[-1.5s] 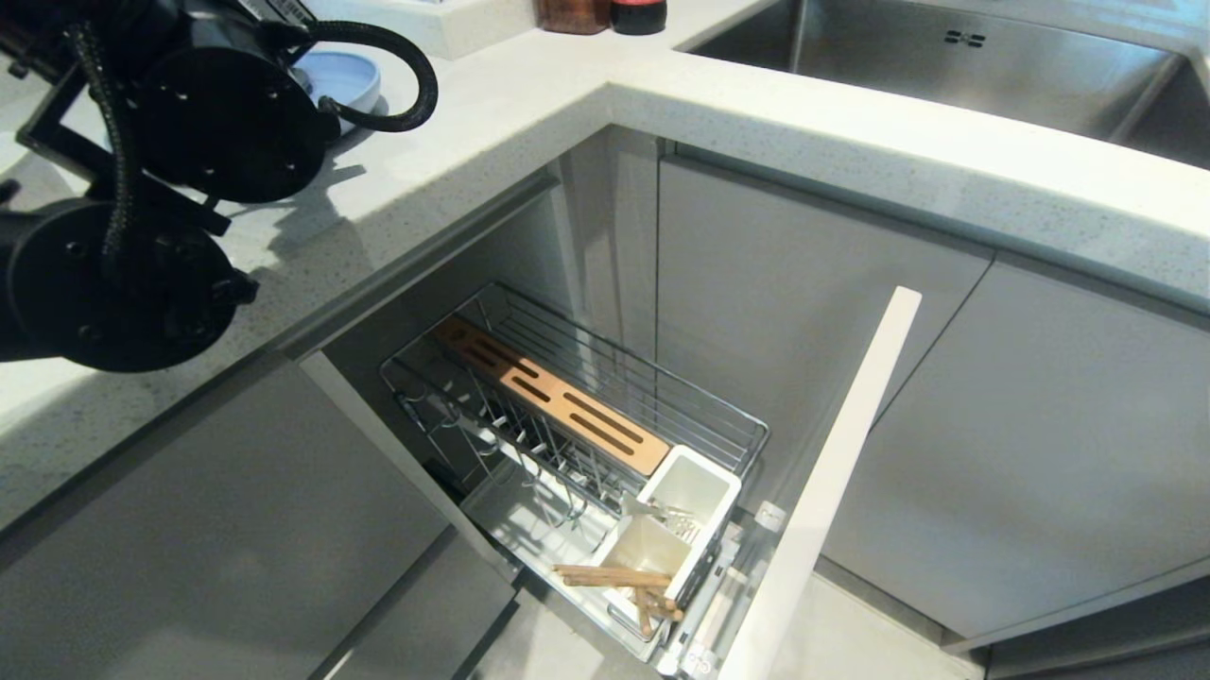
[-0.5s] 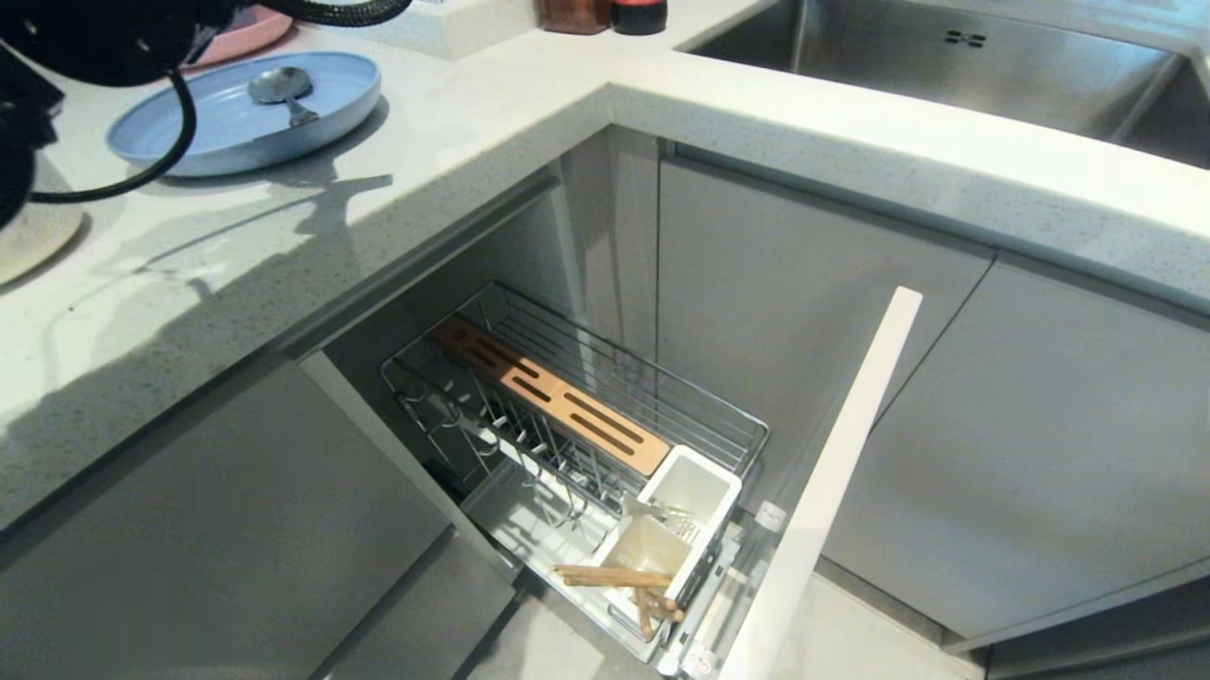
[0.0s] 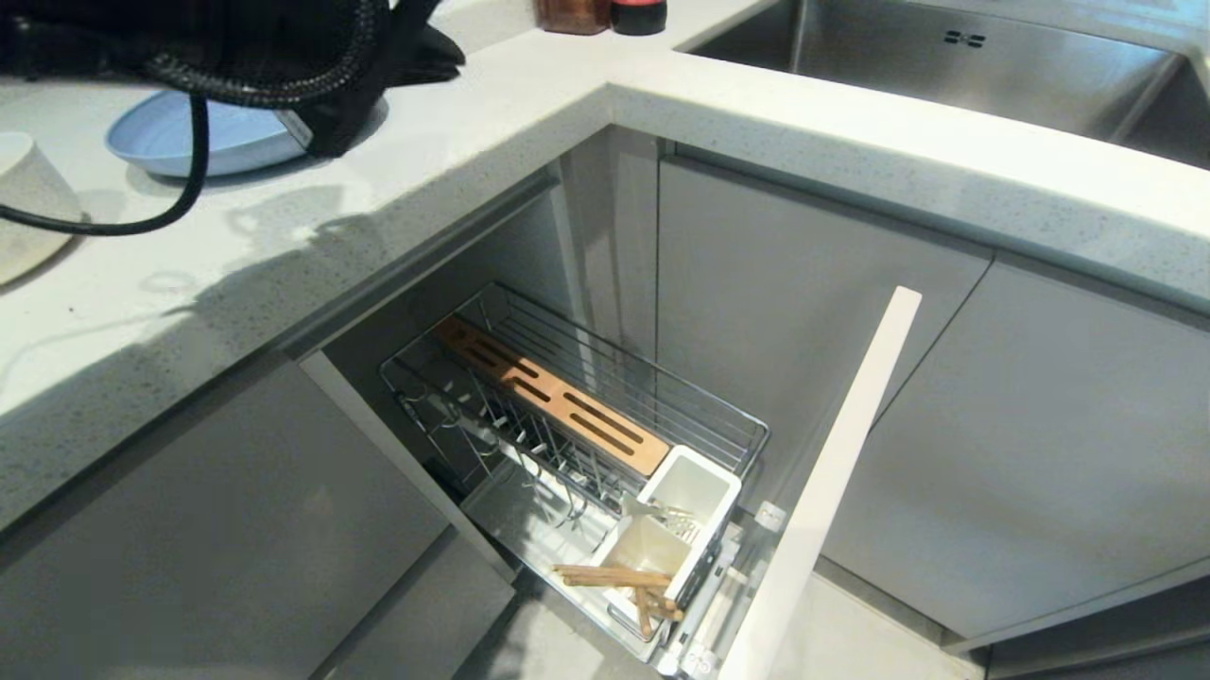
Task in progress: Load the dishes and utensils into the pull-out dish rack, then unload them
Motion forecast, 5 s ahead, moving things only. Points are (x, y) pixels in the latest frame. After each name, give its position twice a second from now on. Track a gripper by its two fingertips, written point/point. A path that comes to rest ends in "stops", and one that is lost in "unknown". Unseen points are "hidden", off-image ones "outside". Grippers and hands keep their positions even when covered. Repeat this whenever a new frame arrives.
robot's left gripper: (459, 52)/(461, 50) (610, 262)/(612, 261) (637, 445)/(658, 444) (591, 507)/(678, 519) (548, 543)/(649, 571) (520, 567)/(622, 612) (536, 578)/(637, 622) (537, 577)/(636, 619) (523, 573)/(623, 618) stops

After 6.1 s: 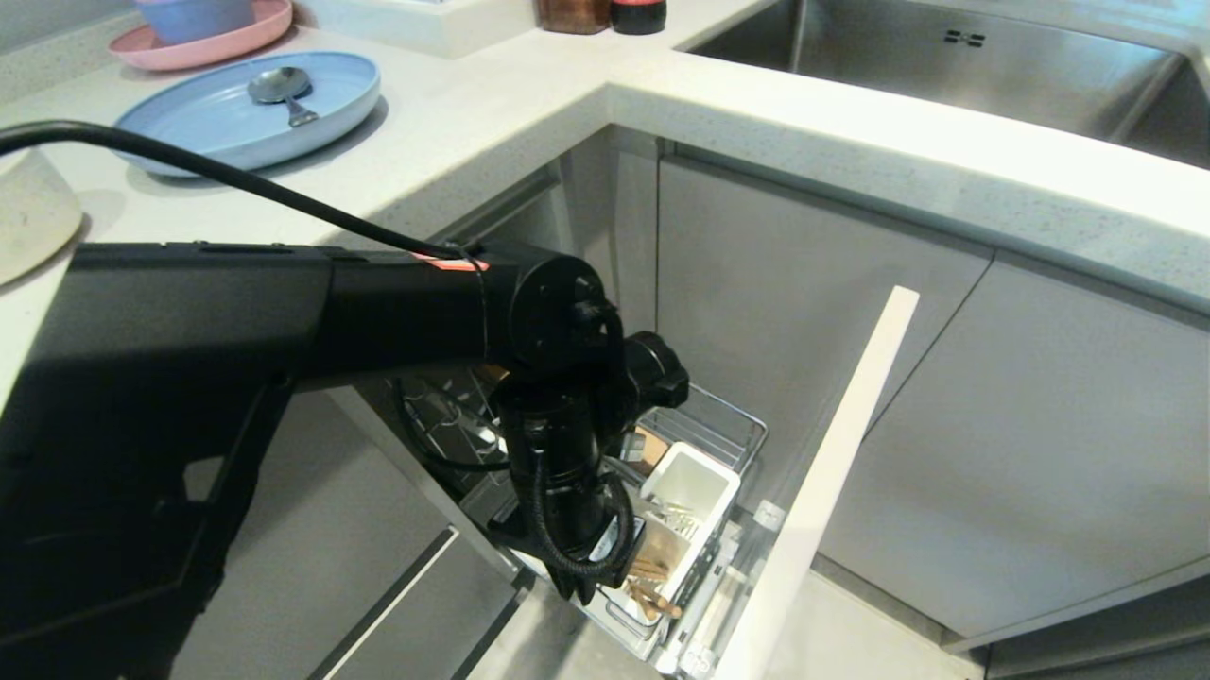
wooden chopstick: (611, 569) (605, 562) (599, 555) (585, 555) (574, 555) (554, 554) (527, 503) (487, 377) (420, 195) hidden hidden
robot's left gripper: (574, 594)/(583, 598) (595, 584)/(603, 587) (568, 593)/(577, 597) (554, 592)/(563, 596) (528, 606)/(538, 610) (501, 606)/(510, 612) (456, 595)/(466, 601) (439, 469)/(450, 471) (307, 160)/(315, 152) outside (123, 6)/outside

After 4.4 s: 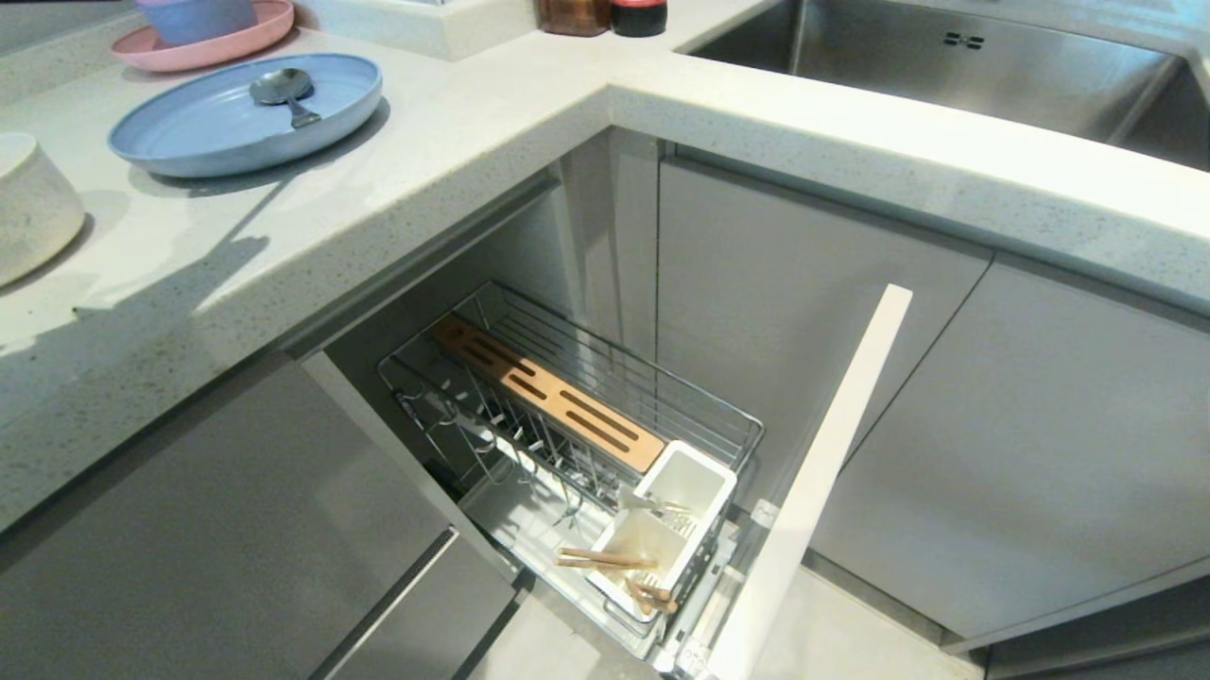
robot's left gripper: outside outside (197, 68)/(205, 60) (218, 69)/(224, 60) (215, 78)/(220, 69) (209, 82)/(214, 73) (208, 95)/(212, 85) (194, 99)/(199, 90) (214, 122)/(219, 112) (215, 123)/(220, 114) (206, 113)/(210, 104)

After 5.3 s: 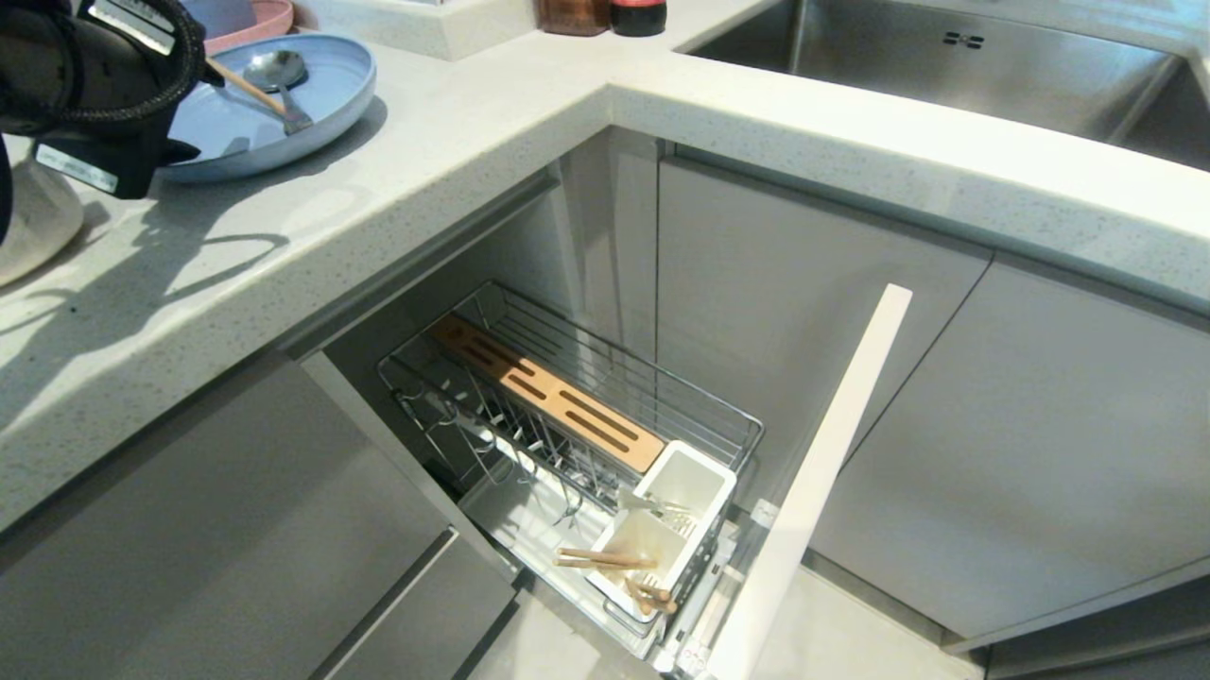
wooden chopstick: (246, 87) (225, 100) (255, 98) (265, 94) stops
metal spoon: (282, 85) (297, 108) stops
robot's left gripper: (193, 138)/(222, 80) (140, 131)/(193, 24) (5, 33)/outside outside (380, 162)/(382, 160) (499, 411)/(502, 410) (520, 539)/(551, 542) (506, 584)/(610, 594) (503, 572)/(622, 572) (504, 579)/(626, 574) (507, 585)/(631, 579)

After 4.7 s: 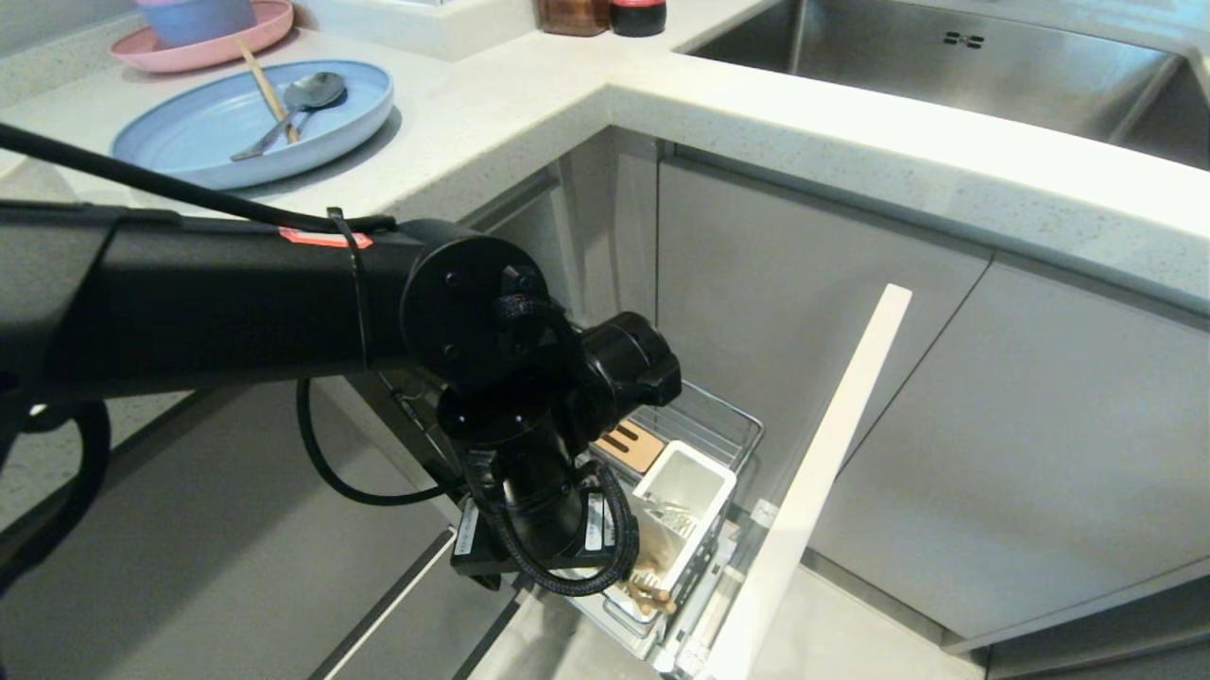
pull-out dish rack: (616, 468) (616, 468) (614, 467) (595, 458) (586, 453) stops
wooden chopstick: (607, 557) (607, 557) (607, 557) hidden hidden hidden hidden (436, 353) (366, 194) (361, 151) (261, 52)
wooden chopstick: (605, 563) (605, 563) (605, 563) hidden hidden hidden hidden (442, 368) (373, 212) (370, 172) (273, 74)
robot's left gripper: (506, 582)/(629, 577) (511, 586)/(635, 580) (562, 581)/(594, 580) (588, 578)/(595, 577) (568, 581)/(576, 580) (534, 576)/(543, 575) (465, 565)/(476, 564) (399, 422)/(409, 419) (301, 201)/(309, 193) (298, 209)/(306, 200) (160, 83)/(166, 71)

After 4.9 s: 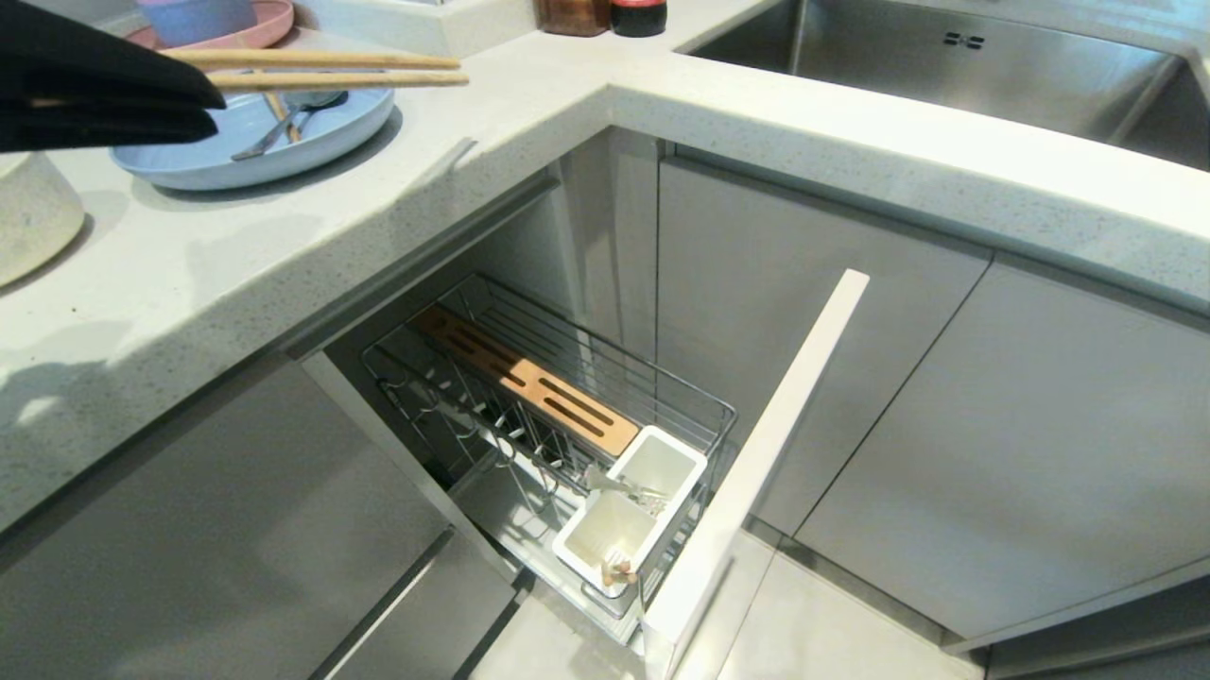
wooden chopstick: (268, 93) (268, 93) (268, 93) (268, 93) (271, 91) (274, 89) (278, 87) (305, 70) (344, 99) stops
wooden chopstick: (284, 57) (123, 25) hidden hidden hidden hidden hidden (271, 105) (286, 113) (316, 110) (318, 111)
wooden chopstick: (295, 79) (140, 45) hidden hidden hidden hidden hidden hidden (197, 143) (188, 137) (178, 130)
blue plate: (253, 125) (253, 125) (253, 125) (253, 125) (255, 121) (257, 116) (259, 111) (290, 99) (304, 135) stops
metal spoon: (295, 110) (295, 110) (295, 110) (295, 110) (295, 105) (295, 99) (295, 93) (333, 86) (336, 131) stops
robot's left gripper: (184, 97)/(189, 85) (60, 59)/(69, 49) (80, 57)/(88, 49) (196, 102)/(202, 95) (254, 126)/(259, 120) (259, 133)/(265, 127) (248, 137)/(269, 115) (214, 153)/(283, 80) (161, 133)/(250, 30) (74, 89)/outside outside

